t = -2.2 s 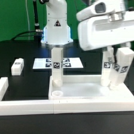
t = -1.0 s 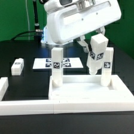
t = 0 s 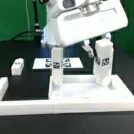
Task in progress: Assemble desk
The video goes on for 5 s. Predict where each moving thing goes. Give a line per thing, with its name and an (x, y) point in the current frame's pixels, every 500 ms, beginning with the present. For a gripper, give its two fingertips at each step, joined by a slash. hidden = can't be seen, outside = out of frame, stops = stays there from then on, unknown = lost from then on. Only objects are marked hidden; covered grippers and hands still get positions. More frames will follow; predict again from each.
white desk leg: (103, 61) (103, 61) (99, 57) (107, 59) (99, 63) (103, 62) (106, 61) (112, 62) (118, 64) (120, 66) (122, 67)
gripper: (94, 56)/(104, 53) (92, 55)/(101, 55) (93, 50)/(102, 49) (99, 53)/(107, 52) (93, 57)/(100, 56) (99, 55)/(106, 54) (101, 55)/(107, 54) (105, 55)/(110, 53) (108, 60)/(113, 58) (109, 62)/(114, 59) (116, 64)/(121, 61)

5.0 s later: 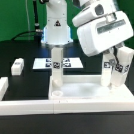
white desk leg: (122, 67) (121, 70) (118, 73) (116, 74) (114, 75) (114, 75) (114, 75) (114, 75) (115, 74) stops
gripper: (116, 64)/(121, 61) (115, 66)/(121, 63) (110, 71)/(115, 68) (110, 72)/(117, 68) (107, 73)/(119, 66) (107, 74)/(119, 66) (107, 74)/(119, 66) (108, 62)/(123, 54) (116, 58)/(131, 48) (112, 58)/(127, 48) (104, 57)/(121, 49)

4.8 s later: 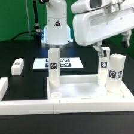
white desk top: (82, 88) (82, 88) (82, 88) (83, 87) (84, 86) (84, 86) (85, 87) (85, 88) stops
gripper: (105, 56)/(123, 49) (104, 57)/(122, 50) (113, 64)/(131, 56) (117, 62)/(126, 58) (114, 63)/(125, 60) (109, 63)/(121, 61) (109, 63)/(120, 62) (108, 63)/(117, 63) (108, 63)/(132, 59) (109, 64)/(132, 57) (107, 71)/(123, 62)

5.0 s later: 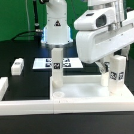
gripper: (107, 71)/(123, 62) (111, 68)/(120, 65) (109, 69)/(121, 66) (111, 68)/(122, 68) (114, 66)/(121, 69) (110, 65)/(130, 66) (109, 66)/(133, 64) (112, 69)/(128, 65) (111, 68)/(123, 68) (117, 67)/(126, 70) (122, 65)/(127, 69)

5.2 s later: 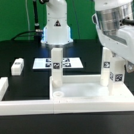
white desk leg: (117, 76) (117, 76) (117, 76) (115, 77) (113, 77) (115, 76) (116, 76) (117, 77) (117, 77) (116, 77) (116, 77)
gripper: (121, 66)/(128, 70) (113, 67)/outside (101, 70)/(126, 67) (103, 70)/(123, 68) (109, 69)/(120, 69) (114, 67)/(123, 69) (117, 68)/(124, 71) (120, 68)/(125, 71) (123, 69)/(125, 73) (123, 68)/(124, 75) (110, 50)/(112, 55)

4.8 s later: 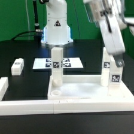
gripper: (121, 61)/(122, 69) (109, 49)/(111, 53) (102, 50)/(105, 54) (71, 41)/(79, 39) (65, 45)/(82, 40) (29, 45)/(49, 39) (29, 46)/(50, 40) (7, 55)/(26, 50) (6, 56)/(24, 49) (5, 65)/(24, 59) (4, 67)/(23, 62)

